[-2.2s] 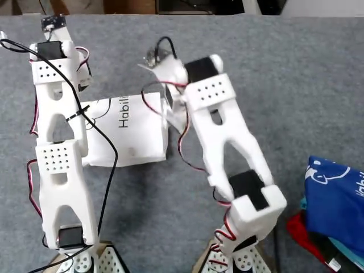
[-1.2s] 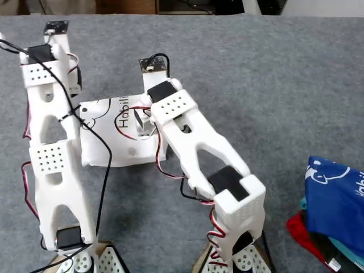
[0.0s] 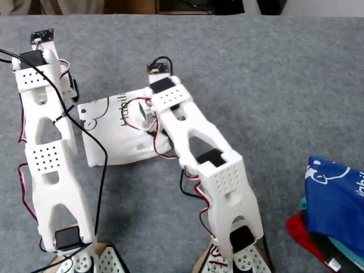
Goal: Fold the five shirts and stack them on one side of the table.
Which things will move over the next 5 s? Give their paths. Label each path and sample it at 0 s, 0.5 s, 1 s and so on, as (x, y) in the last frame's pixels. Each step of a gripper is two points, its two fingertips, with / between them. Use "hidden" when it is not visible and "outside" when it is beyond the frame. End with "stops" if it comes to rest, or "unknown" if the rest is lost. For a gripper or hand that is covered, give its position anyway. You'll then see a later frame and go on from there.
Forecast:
folded white printed shirt: (124, 127) (126, 126) (127, 124) (131, 122) (171, 100) (258, 120) (322, 152) (345, 181) (345, 188) (347, 191) (347, 192)
left gripper: (65, 109)/(77, 102) (78, 116)/(96, 108) (88, 111)/(93, 109) (91, 110)/(96, 107) (126, 93)/(131, 90) (214, 105)/(218, 103) (290, 122)/(295, 119) (329, 150)/(336, 147) (327, 154)/(341, 150) (284, 126)/(298, 120) (185, 84)/(204, 77)
right gripper: (156, 136)/(168, 139) (159, 134)/(168, 136) (159, 134)/(168, 136) (160, 133)/(168, 134) (209, 104)/(216, 105) (301, 135)/(307, 137) (361, 177)/(363, 180) outside outside outside (347, 186)/(361, 191)

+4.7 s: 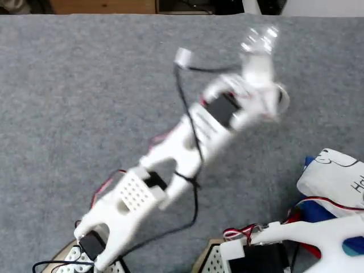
left gripper: (266, 114)/(281, 108) (131, 64)/(152, 56) (52, 77)/(69, 67) (55, 167)/(67, 161) (66, 200)/(75, 196) (71, 207)/(79, 203) (70, 216)/(76, 212) stops
right gripper: outside (347, 186)/(361, 191) (273, 193)/(286, 191) (274, 206)/(285, 202) (269, 201)/(280, 198) (260, 201)/(271, 198) (257, 204)/(267, 201) stops

